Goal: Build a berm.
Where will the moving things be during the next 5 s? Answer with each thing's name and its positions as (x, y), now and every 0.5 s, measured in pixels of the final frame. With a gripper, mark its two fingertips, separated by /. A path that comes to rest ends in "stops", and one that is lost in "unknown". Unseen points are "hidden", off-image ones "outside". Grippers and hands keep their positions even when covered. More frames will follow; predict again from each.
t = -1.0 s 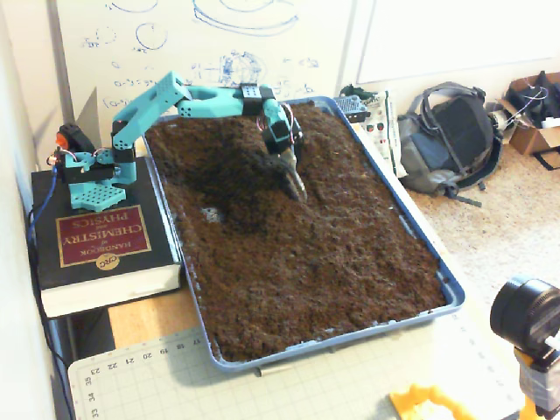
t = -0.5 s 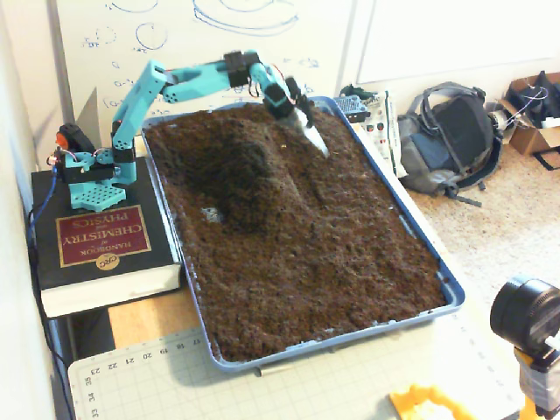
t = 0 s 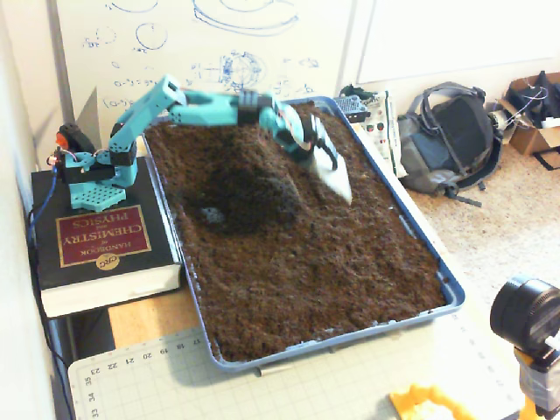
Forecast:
metal scraper blade: (330, 164) (326, 199) (330, 207) (322, 212) (314, 210) (304, 207) (293, 205) (303, 168) (296, 126) (255, 126) (209, 147)
robot gripper: (334, 169)/(326, 168) (330, 202)/(322, 200) (335, 210)/(327, 209) (327, 214)/(320, 213) (318, 214)/(311, 212) (309, 212)/(301, 209) (298, 210)/(291, 206) (306, 169)/(299, 168) (296, 122)/(289, 123) (256, 119)/(248, 122) (212, 136)/(204, 141)

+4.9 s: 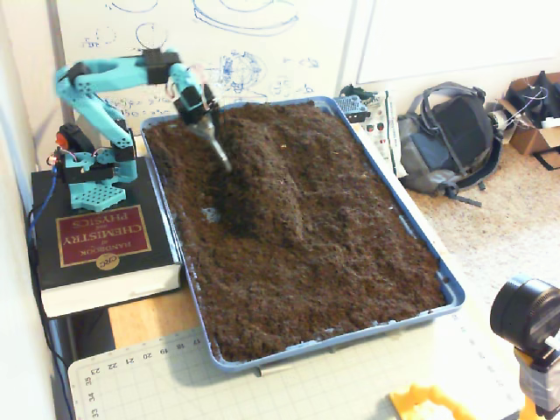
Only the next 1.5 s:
metal scraper blade: (214, 144) (188, 159) (178, 170) (176, 177)
robot gripper: (217, 133)/(209, 137) (192, 150)/(184, 153) (182, 167)/(174, 166) (179, 177)/(172, 176)

